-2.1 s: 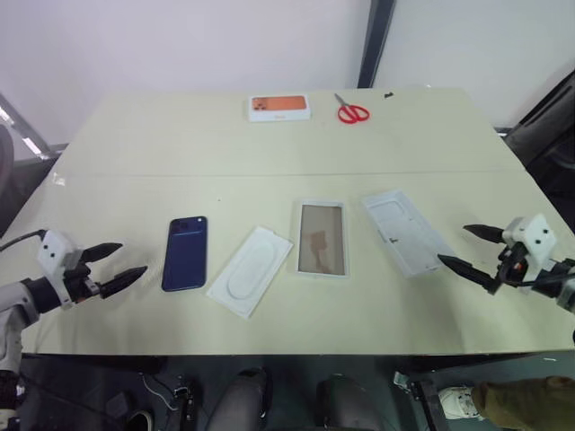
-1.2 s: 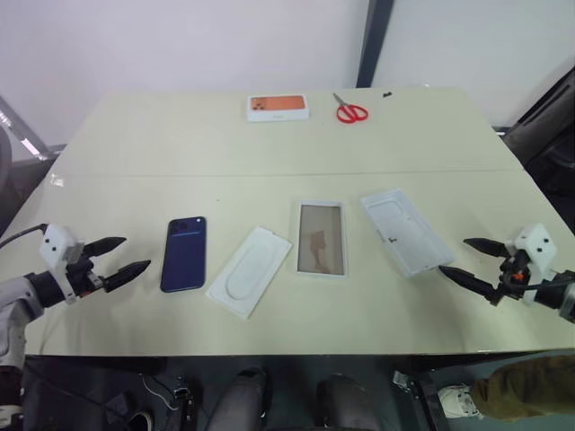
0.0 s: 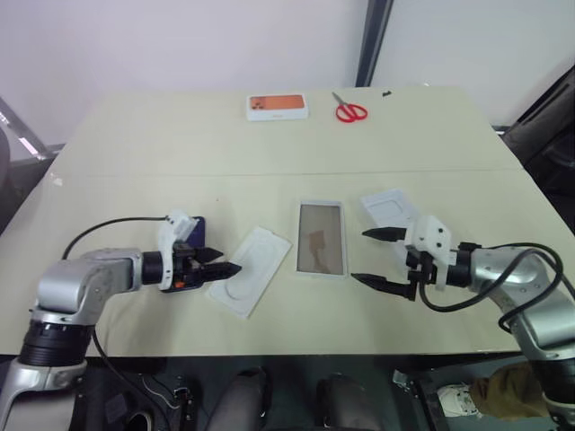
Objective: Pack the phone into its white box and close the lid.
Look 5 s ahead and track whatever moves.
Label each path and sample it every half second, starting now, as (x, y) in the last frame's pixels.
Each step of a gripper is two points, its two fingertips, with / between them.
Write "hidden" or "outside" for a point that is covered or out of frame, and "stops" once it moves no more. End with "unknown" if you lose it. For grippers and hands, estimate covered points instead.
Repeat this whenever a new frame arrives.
white insert tray: (250, 271) (250, 271) (250, 273) (250, 260) (250, 236) (262, 221) (276, 218) (285, 222) (294, 231) (294, 241) (296, 241)
white box base with brown interior: (322, 238) (322, 238) (322, 238) (322, 238) (322, 238) (314, 240) (304, 243) (301, 244) stops
left gripper: (224, 254)/(243, 268) (240, 261)/(249, 268) (242, 264)/(245, 267) (238, 252)/(240, 255) (235, 233)/(238, 234) (248, 219)/(251, 221) (261, 217)/(264, 219) (270, 220)/(273, 222) (279, 227)/(282, 229) (271, 225)/(279, 230) (217, 213)/(237, 240)
right gripper: (361, 233)/(350, 274) (355, 229)/(343, 270) (355, 226)/(341, 266) (348, 228)/(335, 268) (336, 233)/(324, 274) (317, 249)/(310, 286) (306, 257)/(302, 284) (317, 253)/(314, 276) (347, 241)/(341, 262) (330, 228)/(323, 245) (294, 238)/(293, 240)

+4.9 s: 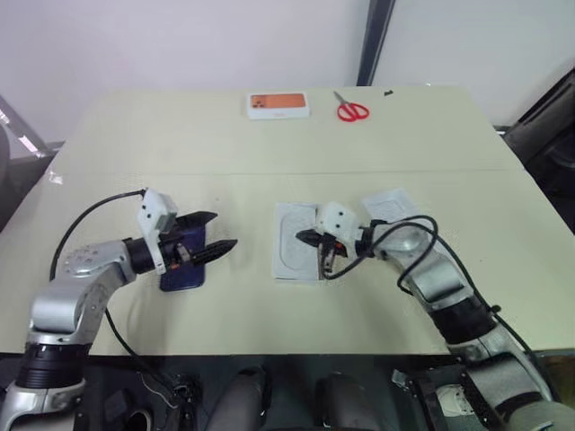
left gripper: (218, 215)/(238, 241) (214, 208)/(236, 236) (218, 204)/(241, 232) (218, 204)/(241, 231) (217, 205)/(240, 232) (183, 210)/(207, 223) (157, 236)/(164, 236) (168, 245)/(176, 241) (186, 247)/(196, 240) (193, 248)/(203, 241) (197, 252)/(203, 248)
right gripper: (296, 233)/(296, 236) (290, 246)/(290, 248) (291, 244)/(290, 247) (287, 246)/(287, 249) (281, 257)/(280, 260) (268, 224)/(267, 226) (211, 224)/(210, 226) (193, 260)/(192, 263) (204, 257)/(203, 260) stops

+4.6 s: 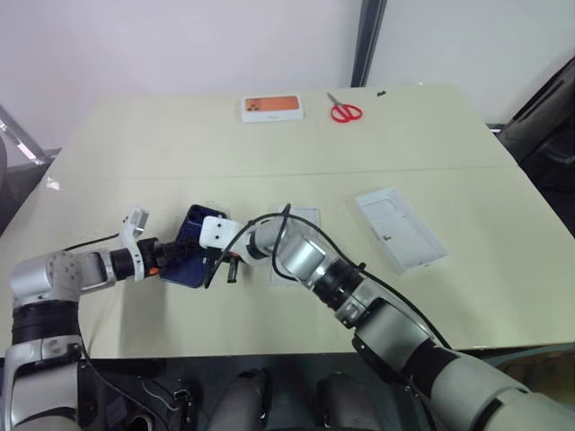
dark blue phone: (193, 246) (192, 247) (190, 248) (194, 240) (203, 225) (212, 217) (215, 218) (216, 218) (217, 217) stops
left gripper: (196, 250)/(204, 244) (197, 252)/(203, 248) (198, 255)/(201, 252) (201, 247)/(204, 245) (212, 233)/(214, 230) (222, 225)/(224, 222) (224, 226)/(227, 223) (225, 225)/(227, 223) stops
right gripper: (205, 258)/(204, 261) (204, 259)/(204, 263) (204, 261)/(203, 265) (226, 233)/(221, 246) (262, 239)/(257, 260) (291, 269)/(290, 287) (293, 279)/(292, 283) (291, 280)/(290, 286) (287, 277)/(287, 291) (287, 280)/(287, 285) (278, 284)/(277, 288)

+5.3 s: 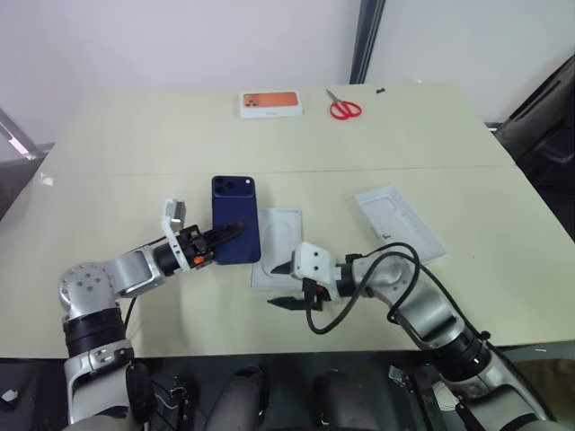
dark blue phone: (235, 219) (263, 233) (269, 240) (269, 244) (281, 245) (279, 249) (279, 249) (311, 241) (332, 236) stops
white insert tray: (277, 247) (274, 248) (274, 246) (276, 248) (280, 249) (280, 249) (279, 249) (311, 241) (333, 236) stops
white box base with brown interior: (277, 249) (274, 249) (274, 248) (276, 250) (280, 251) (280, 251) (279, 251) (311, 243) (333, 238) stops
left gripper: (243, 228)/(245, 225) (270, 242)/(274, 240) (276, 243)/(285, 236) (271, 245)/(282, 237) (270, 243)/(283, 234) (239, 233)/(246, 229) (248, 244)/(250, 246) (283, 237)/(285, 239) (306, 232)/(308, 235) (298, 231)/(302, 234) (291, 230)/(296, 233)
right gripper: (270, 272)/(267, 301) (318, 235)/(310, 271) (324, 226)/(315, 263) (320, 226)/(310, 263) (315, 226)/(305, 263) (315, 228)/(306, 256) (317, 240)/(317, 242) (340, 233)/(340, 236) (357, 229)/(356, 233) (361, 223)/(356, 231) (365, 217)/(357, 230)

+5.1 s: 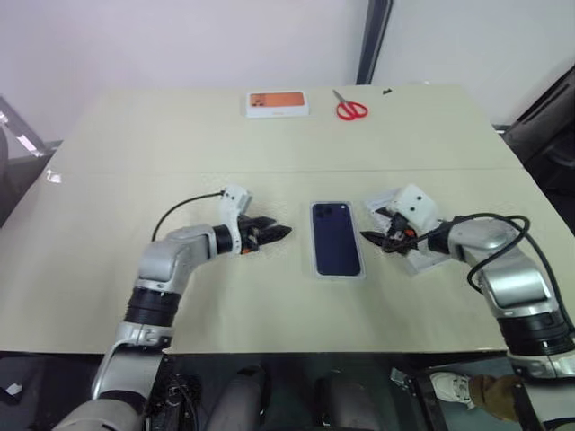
white box lid with blue phone picture: (408, 231) (408, 231) (407, 230) (402, 229) (402, 229) (393, 226) (332, 184) (267, 204) (281, 225) (304, 230) (321, 235)
left gripper: (278, 220)/(292, 229) (262, 219)/(277, 245) (256, 228)/(270, 258) (260, 234)/(269, 269) (259, 241)/(268, 278) (261, 241)/(271, 278) (255, 224)/(269, 259) (246, 210)/(265, 239) (262, 226)/(271, 238) (291, 237)/(293, 239) (299, 233)/(301, 236)
right gripper: (375, 211)/(359, 233) (387, 222)/(362, 247) (405, 217)/(372, 236) (398, 243)/(374, 267) (394, 243)/(376, 261) (388, 246)/(386, 249) (323, 202)/(322, 205) (268, 226)/(265, 224) (278, 241)/(275, 239) (311, 228)/(307, 224) (348, 217)/(344, 214)

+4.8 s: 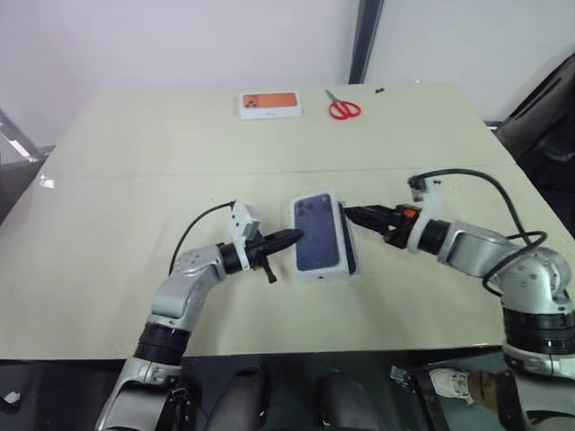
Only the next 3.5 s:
white box lid with blue phone picture: (320, 235) (322, 236) (325, 236) (330, 235) (334, 234) (334, 236) (333, 238) (332, 242)
left gripper: (302, 232)/(304, 233) (295, 236)/(297, 239) (296, 242)/(298, 245) (301, 239)/(302, 241) (305, 237)/(306, 239) (301, 228)/(303, 230) (306, 226)/(308, 227) (316, 228)/(318, 230)
right gripper: (349, 215)/(343, 209) (347, 222)/(345, 222) (349, 226)/(348, 228) (355, 228)/(354, 231) (359, 231)/(358, 233) (370, 219)/(369, 222) (359, 225)/(358, 228) (338, 240)/(337, 242)

